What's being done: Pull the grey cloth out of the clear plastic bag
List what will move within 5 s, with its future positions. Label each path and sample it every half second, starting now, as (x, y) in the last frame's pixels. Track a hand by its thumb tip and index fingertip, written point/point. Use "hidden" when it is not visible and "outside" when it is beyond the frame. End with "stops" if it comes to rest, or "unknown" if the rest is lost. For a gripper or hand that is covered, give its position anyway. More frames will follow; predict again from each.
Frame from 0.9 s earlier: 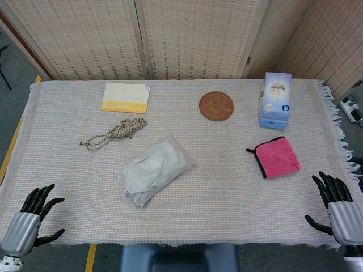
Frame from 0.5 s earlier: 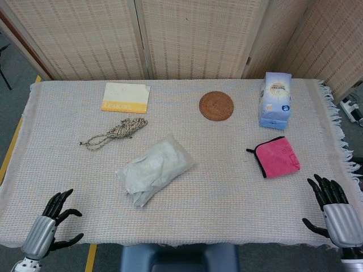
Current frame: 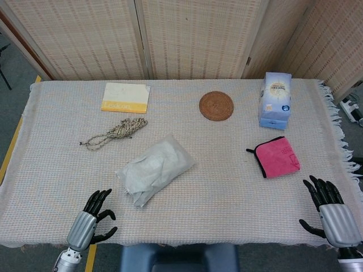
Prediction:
left robot hand: (117, 228)/(115, 220) (125, 211)/(126, 201) (132, 207)/(133, 199) (133, 207)/(134, 201) (135, 207)/(135, 201) (136, 206)/(136, 202) (136, 206)/(136, 203) (134, 210)/(135, 207) (136, 215)/(137, 212) (136, 212)/(137, 209) (135, 208)/(136, 205)
right robot hand: (299, 220)/(303, 180) (298, 219)/(302, 180) (299, 219)/(302, 179) (299, 220)/(303, 180) (299, 220)/(303, 180) (300, 220)/(303, 180) (299, 220)/(303, 181) (297, 222)/(299, 182) (260, 201)/(258, 182) (220, 178)/(219, 168) (199, 173)/(199, 164)

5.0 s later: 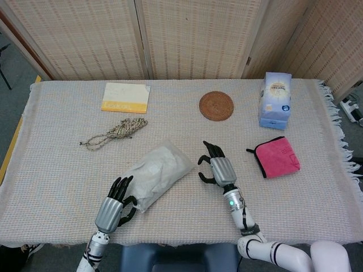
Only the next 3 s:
grey cloth: (153, 176) (153, 174) (155, 172) (151, 175) (133, 188) (130, 192) (130, 192)
clear plastic bag: (155, 175) (154, 174) (157, 172) (175, 161) (207, 154) (214, 156) (214, 156)
left robot hand: (135, 208)/(136, 205) (133, 205)/(134, 202) (130, 203)/(131, 200) (112, 195)/(112, 192) (86, 191)/(87, 188) (85, 198)/(79, 169) (58, 222)/(53, 184)
right robot hand: (199, 173)/(199, 164) (192, 169)/(191, 165) (195, 165)/(194, 163) (216, 154)/(215, 152) (247, 147)/(246, 145) (261, 165)/(264, 134) (301, 205)/(308, 165)

